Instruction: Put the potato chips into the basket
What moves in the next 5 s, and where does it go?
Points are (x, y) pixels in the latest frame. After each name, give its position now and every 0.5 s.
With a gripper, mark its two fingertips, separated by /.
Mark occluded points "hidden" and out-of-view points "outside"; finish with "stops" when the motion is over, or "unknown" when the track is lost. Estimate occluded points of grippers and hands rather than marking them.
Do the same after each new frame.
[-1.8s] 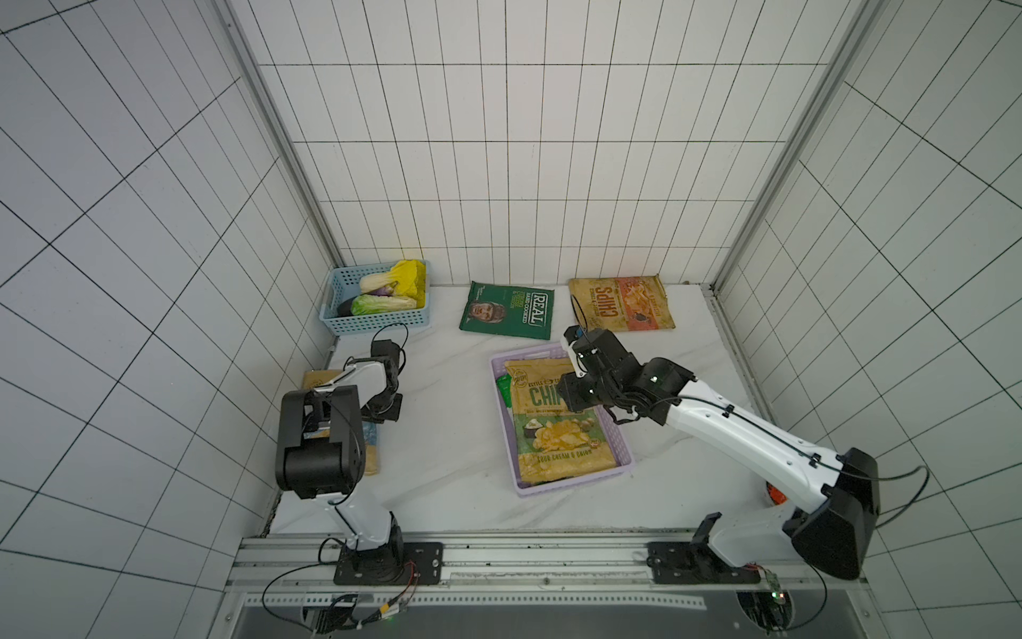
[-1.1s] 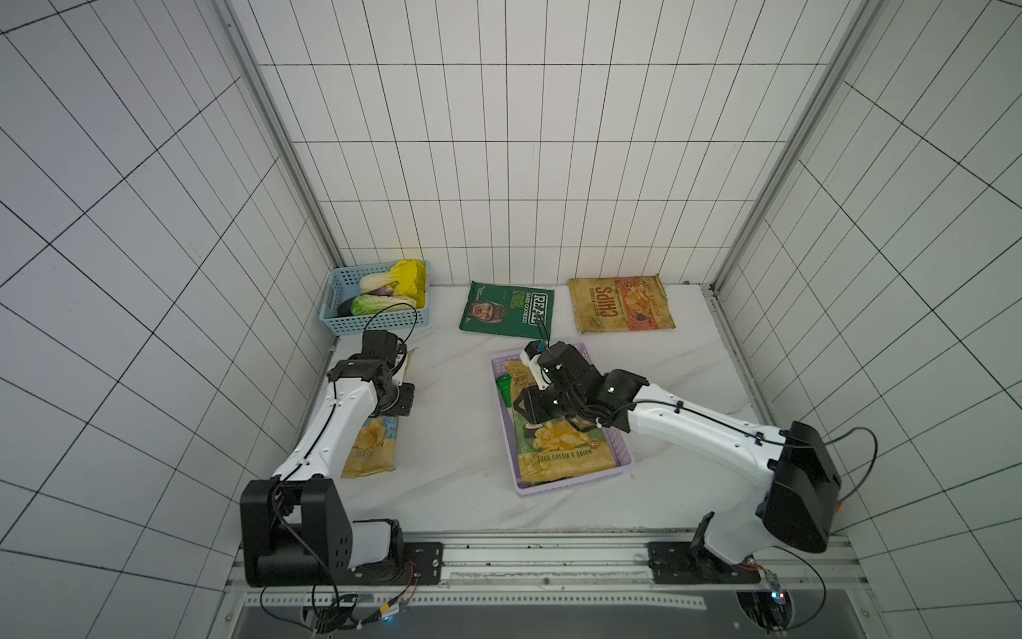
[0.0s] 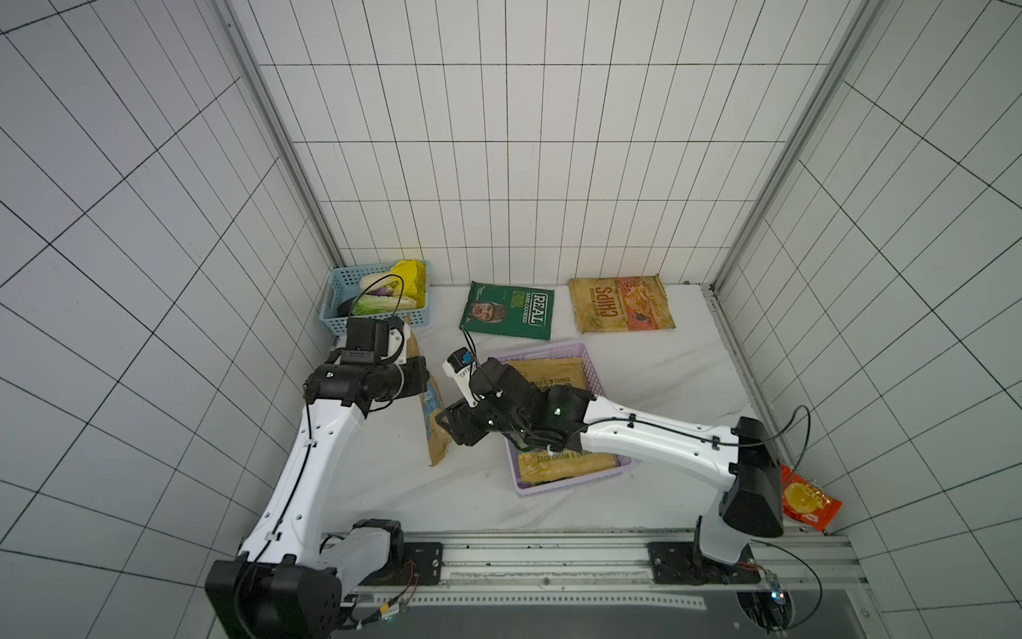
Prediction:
yellow and blue chips bag: (428, 399) (435, 396) (437, 387) (460, 379) (557, 377) (561, 398) (530, 383) (513, 360) (526, 386) (542, 408) (546, 414)
robot's left gripper: (424, 377)/(426, 377) (430, 373)/(431, 373) (435, 369)/(436, 368) (417, 354)/(454, 350) (384, 357)/(426, 349) (389, 380)/(429, 373) (392, 389)/(432, 382) stops
robot's right gripper: (437, 420)/(458, 406) (437, 422)/(458, 405) (445, 405)/(452, 399) (473, 388)/(474, 388) (549, 385)/(550, 385) (560, 407)/(561, 407) (526, 375)/(526, 375) (504, 341)/(505, 340) (537, 383)/(537, 383) (566, 424)/(569, 424) (595, 412)/(619, 410)

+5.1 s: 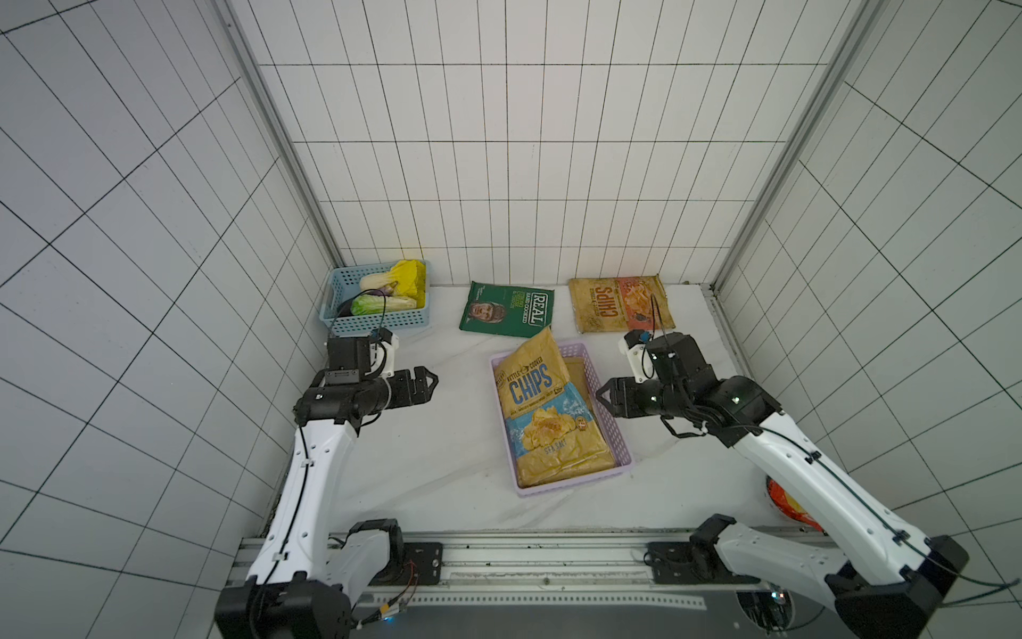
robot's right gripper: (597, 396)/(619, 394) (532, 379)/(554, 375) (539, 378)/(560, 377) (549, 393)/(570, 392) (530, 359)/(545, 357) (517, 368)/(532, 366) (519, 377)/(533, 374) (517, 377)/(533, 373) (519, 378)/(537, 374) (559, 326)/(581, 326) (635, 315)/(645, 331)

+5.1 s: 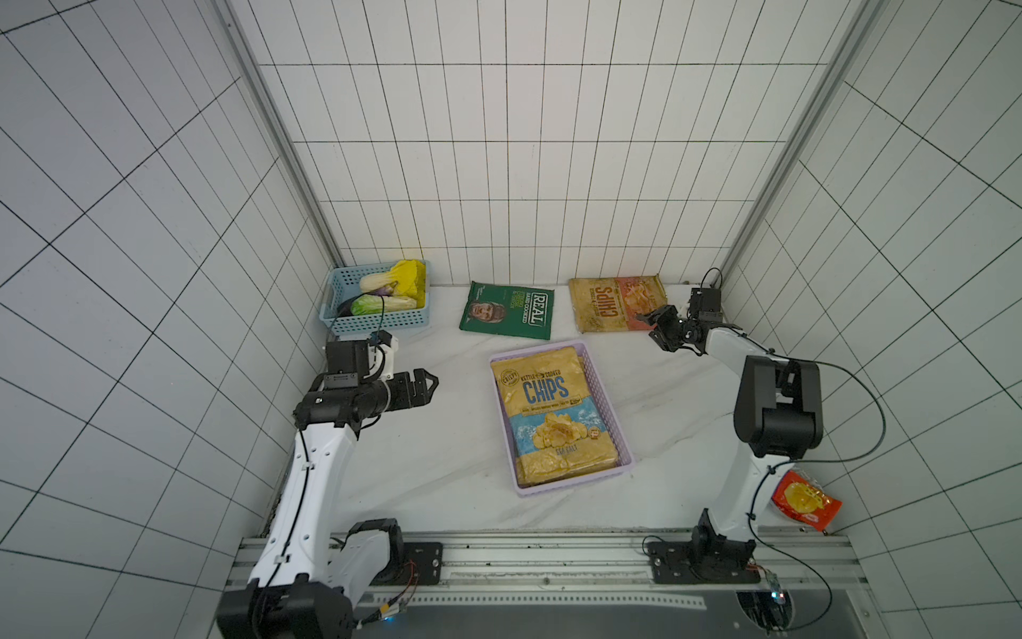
yellow and red chips bag: (621, 304) (621, 304) (620, 302) (618, 300) (616, 299) (617, 300) (646, 301) (662, 307) (658, 316) (591, 388) (548, 411)
robot's right gripper: (641, 316)/(649, 332) (655, 320)/(659, 336) (657, 307)/(660, 322) (648, 302)/(650, 316) (643, 307)/(644, 312) (651, 293)/(651, 294) (665, 271)/(665, 272) (682, 258)/(682, 259) (663, 269)/(663, 270) (593, 335)/(593, 335) (539, 368)/(540, 368)

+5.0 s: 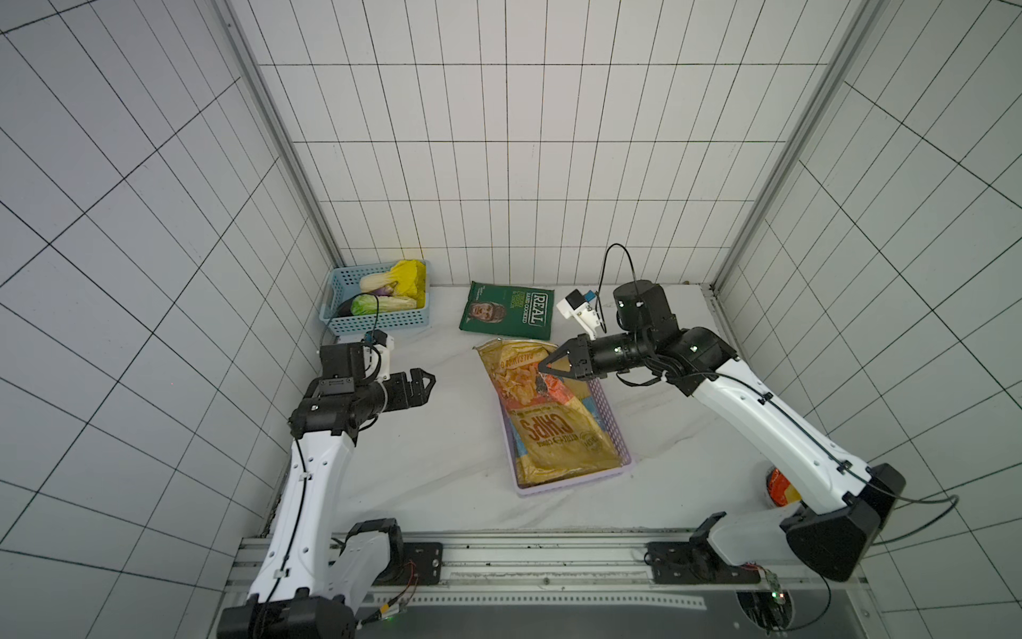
robot's right gripper: (539, 368)/(540, 368) (518, 383)/(519, 383) (537, 379)/(538, 379) (565, 379)/(575, 381) (586, 366)/(612, 366) (573, 384)/(594, 383) (555, 387)/(574, 385) (554, 376)/(573, 373) (585, 435)/(588, 434) (583, 450)/(583, 450) (583, 442)/(584, 441)

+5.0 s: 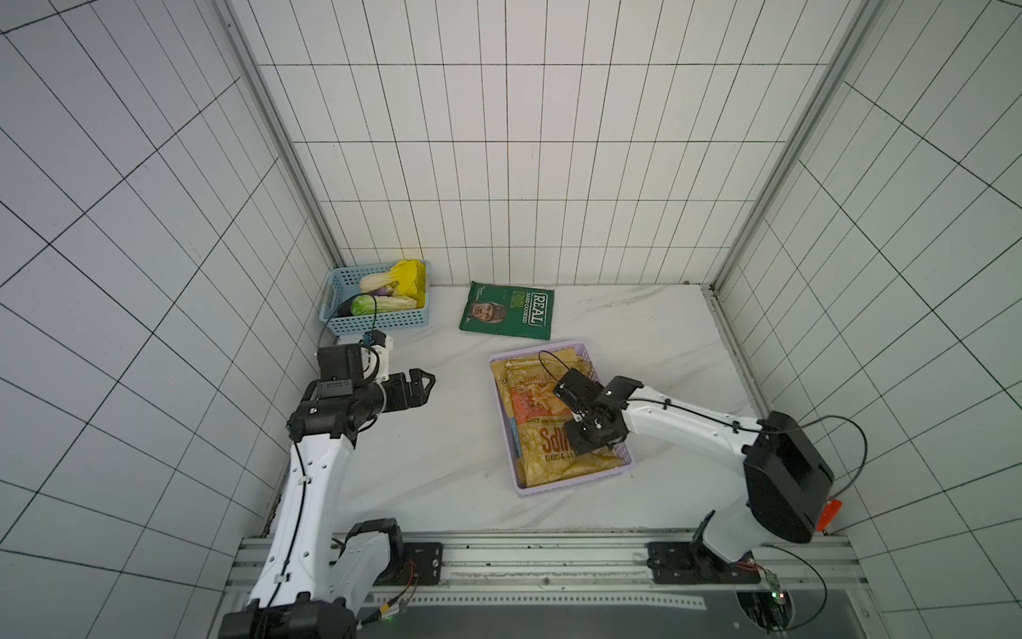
robot's left gripper: (392, 387)/(431, 380) (392, 387)/(431, 380) (392, 385)/(430, 379) (392, 385)/(430, 379) (401, 367)/(442, 371) (433, 345)/(471, 346) (450, 344)/(483, 343) (457, 330)/(483, 328) (456, 317)/(480, 314) (460, 319)/(480, 316) (467, 319)/(475, 317)
robot's right gripper: (583, 442)/(584, 441) (534, 383)/(539, 381) (507, 368)/(511, 366) (506, 370)/(511, 368) (510, 346)/(522, 342) (554, 349)/(567, 346) (583, 376)/(597, 375) (574, 389)/(588, 387) (559, 398)/(573, 395) stops

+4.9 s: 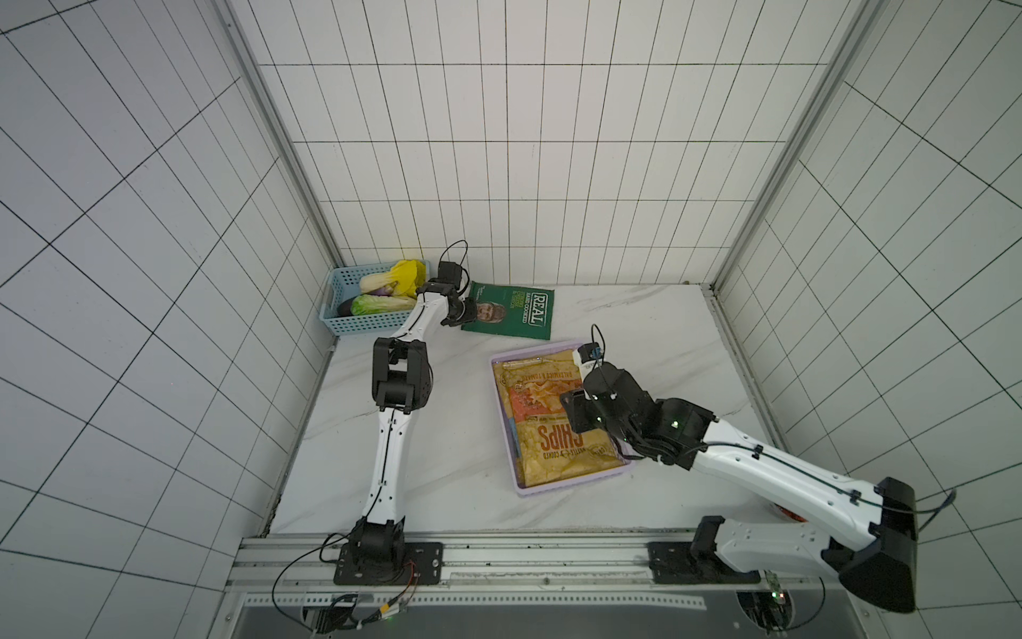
robot's left gripper: (466, 319)/(476, 317) (468, 317)/(469, 317) (471, 272)/(472, 272) (465, 250)/(476, 250) (448, 301)/(463, 299) (454, 314)/(468, 312) (454, 317)/(467, 316) (454, 323)/(466, 320) (461, 324)/(465, 323) (462, 323)/(463, 323) (464, 263)/(466, 263)
robot's right gripper: (561, 398)/(575, 395) (564, 398)/(579, 394) (570, 396)/(585, 393) (580, 398)/(596, 395) (574, 402)/(590, 398) stops

